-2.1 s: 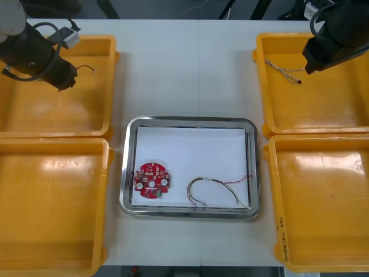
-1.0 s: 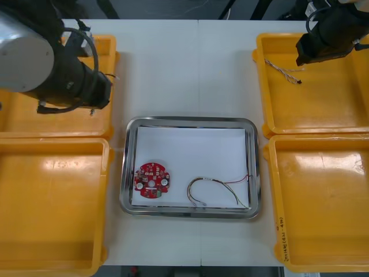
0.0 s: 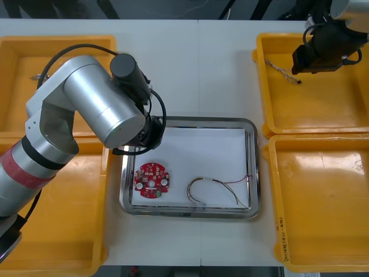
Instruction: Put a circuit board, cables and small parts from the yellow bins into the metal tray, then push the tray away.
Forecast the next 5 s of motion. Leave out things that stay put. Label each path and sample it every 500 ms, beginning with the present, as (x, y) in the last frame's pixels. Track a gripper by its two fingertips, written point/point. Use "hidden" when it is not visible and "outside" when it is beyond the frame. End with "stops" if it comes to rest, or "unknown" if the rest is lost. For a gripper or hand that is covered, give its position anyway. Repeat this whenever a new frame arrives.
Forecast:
grey-white cable bundle: (285, 73) (285, 73) (285, 73) (286, 72) (286, 70) (286, 69) (298, 71) (314, 73) (319, 80) (322, 81) (324, 84)
robot's left gripper: (147, 139)/(141, 138) (151, 142)/(145, 141) (154, 144)/(142, 142) (159, 143)/(141, 141) (157, 141)/(138, 140) (142, 118)/(121, 119) (110, 104)/(90, 105) (89, 87)/(69, 89) (61, 85)/(41, 86) (56, 72)/(37, 74) (51, 67)/(33, 66)
robot's right gripper: (293, 74)/(310, 74) (289, 77)/(306, 77) (289, 83)/(304, 83) (288, 85)/(301, 85) (292, 82)/(292, 82) (291, 84)/(291, 84) (298, 85)/(298, 85) (320, 86)/(321, 86) (326, 94)/(326, 94) (330, 95)/(331, 95) (333, 97)/(333, 97)

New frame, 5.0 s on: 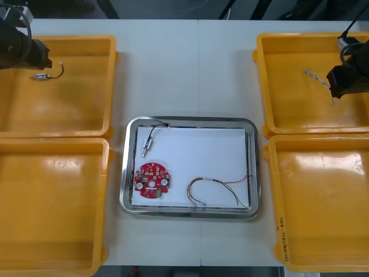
small silver motor with black wire: (46, 75) (46, 75) (46, 75) (46, 75) (46, 75) (46, 75) (46, 76) (45, 72) (48, 76) (49, 76) (50, 69)
grey-white cable bundle: (324, 84) (324, 89) (320, 98) (320, 98) (320, 98) (320, 98) (320, 98) (320, 98) (320, 98) (317, 97) (317, 94)
robot's left gripper: (51, 67)/(33, 66) (48, 66)/(30, 64) (53, 68)/(37, 61) (52, 72)/(36, 67) (50, 73)/(34, 68) (53, 76)/(37, 70) (55, 80)/(39, 75) (50, 79)/(45, 77) (52, 82)/(47, 80) (53, 84)/(49, 82) (52, 71)/(47, 70)
robot's right gripper: (333, 97)/(333, 97) (333, 98)/(334, 98) (324, 96)/(342, 95) (326, 89)/(345, 88) (317, 82)/(334, 81) (309, 85)/(325, 85) (305, 90)/(321, 89) (302, 88)/(318, 88) (301, 92)/(317, 92) (304, 92)/(312, 92) (308, 91)/(308, 91)

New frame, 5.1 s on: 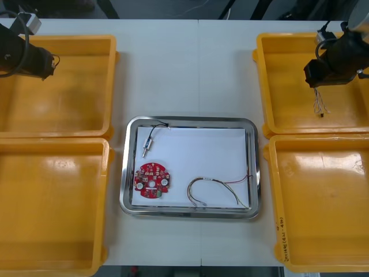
small silver motor with black wire: (51, 67) (52, 73) (59, 78) (84, 79) (89, 80) stops
grey-white cable bundle: (317, 93) (333, 76) (344, 62) (329, 63) (287, 80) (247, 100) (234, 127) (229, 143) (227, 149) (223, 148) (222, 152)
robot's left gripper: (52, 73)/(47, 73) (48, 82)/(43, 80) (57, 87)/(51, 85) (82, 89)/(76, 87) (88, 91)/(82, 89) stops
robot's right gripper: (310, 88)/(310, 88) (323, 70)/(323, 70) (342, 46)/(343, 46) (325, 56)/(325, 56) (273, 69)/(273, 69) (236, 100)/(236, 100) (231, 132)/(231, 132) (222, 147)/(222, 146) (220, 150)/(220, 149) (214, 146)/(215, 146) (213, 152)/(214, 147)

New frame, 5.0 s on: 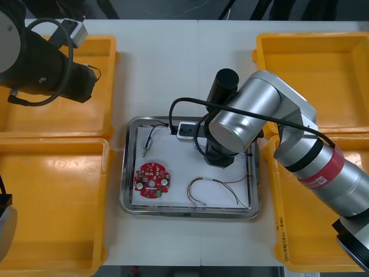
small silver motor with black wire: (91, 81) (91, 81) (92, 82) (93, 82) (93, 83) (104, 85) hidden hidden hidden hidden hidden
robot's left gripper: (88, 92)/(82, 90) (88, 92)/(82, 90) (88, 92)/(83, 90) (89, 92)/(83, 91) (91, 93)/(85, 91) (100, 94)/(93, 93) (126, 106)/(120, 105) (154, 134)/(148, 133) (166, 144)/(160, 143) (169, 149)/(164, 148) (176, 152)/(161, 150)
robot's right gripper: (214, 151)/(214, 148) (212, 158)/(215, 141) (219, 161)/(223, 142) (223, 135)/(237, 120) (277, 118)/(295, 108) (334, 117)/(357, 113) (368, 144)/outside outside (364, 154)/outside (360, 154)/outside (358, 155)/outside

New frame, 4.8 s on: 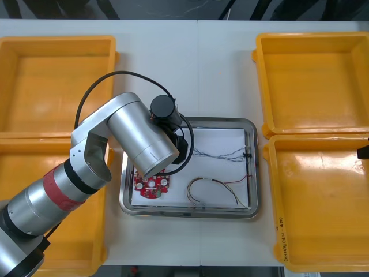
robot's left gripper: (171, 152)/(165, 151) (177, 153)/(160, 150) (172, 146)/(154, 144) (144, 131)/(124, 133) (96, 98)/(76, 104) (52, 96)/(31, 100) (31, 124)/(8, 127) (24, 142)/(0, 145) (24, 151)/(1, 154) stops
robot's right gripper: (358, 155)/outside (358, 155)/outside (358, 155)/outside (359, 155)/outside (347, 153)/outside (298, 149)/(316, 139) (268, 168)/(282, 152) (219, 189)/(230, 170) (197, 197)/(201, 175) (198, 206)/(198, 184) (194, 213)/(194, 192)

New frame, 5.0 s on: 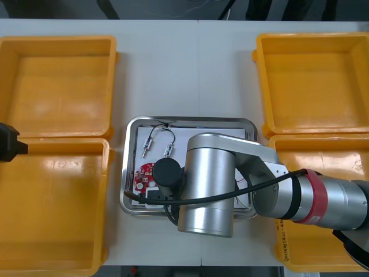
small silver motor with black wire: (149, 142) (149, 142) (149, 142) (149, 142) (149, 142) (149, 143) (148, 143) (148, 136) (148, 121) (147, 104) (145, 91)
small silver motor with black wire: (169, 147) (169, 147) (169, 147) (169, 147) (169, 147) (168, 148) (168, 148) (167, 141) (168, 125) (167, 107) (164, 93)
grey-white cable bundle: hidden (221, 155) (221, 155) (221, 155) (221, 155) (220, 155) (220, 155) (219, 144) (218, 128) (216, 109) (213, 95)
metal tray with white liner: (190, 167) (190, 167) (190, 167) (190, 167) (190, 168) (189, 168) (189, 168) (191, 158) (192, 141) (190, 122) (187, 107)
red circuit board: (152, 181) (152, 181) (152, 181) (152, 181) (152, 181) (151, 181) (151, 182) (153, 174) (154, 158) (152, 138) (151, 123)
multicoloured wire harness: (214, 189) (214, 189) (214, 189) (214, 189) (214, 189) (214, 189) (214, 190) (216, 177) (217, 160) (214, 140) (212, 125)
robot's right gripper: (194, 213)/(194, 192) (193, 218)/(192, 197) (193, 226)/(194, 205) (190, 227)/(191, 206) (187, 225)/(188, 205) (188, 217)/(188, 211) (187, 217)/(187, 211) (191, 205)/(190, 199) (192, 185)/(192, 180) (190, 163)/(190, 158) (188, 145)/(188, 141)

